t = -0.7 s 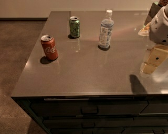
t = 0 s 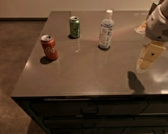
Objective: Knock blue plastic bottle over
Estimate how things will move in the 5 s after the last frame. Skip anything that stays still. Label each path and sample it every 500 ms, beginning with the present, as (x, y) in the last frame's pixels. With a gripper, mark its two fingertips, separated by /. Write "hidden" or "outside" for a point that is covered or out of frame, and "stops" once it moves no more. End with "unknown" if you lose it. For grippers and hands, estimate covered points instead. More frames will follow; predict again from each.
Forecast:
clear blue plastic water bottle: (106, 31) (106, 31) (106, 31) (106, 31) (106, 31) (106, 31) (106, 31) (106, 30) (110, 31) (114, 36) (117, 46)
robot gripper: (140, 70)/(136, 31) (132, 60)/(133, 26) (123, 51)/(129, 21) (115, 43)/(125, 19) (109, 40)/(121, 19) (104, 38)/(117, 20) (100, 34)/(111, 21) (101, 32)/(106, 24) (104, 34)/(108, 26) (108, 39)/(111, 31) (112, 50)/(114, 40)

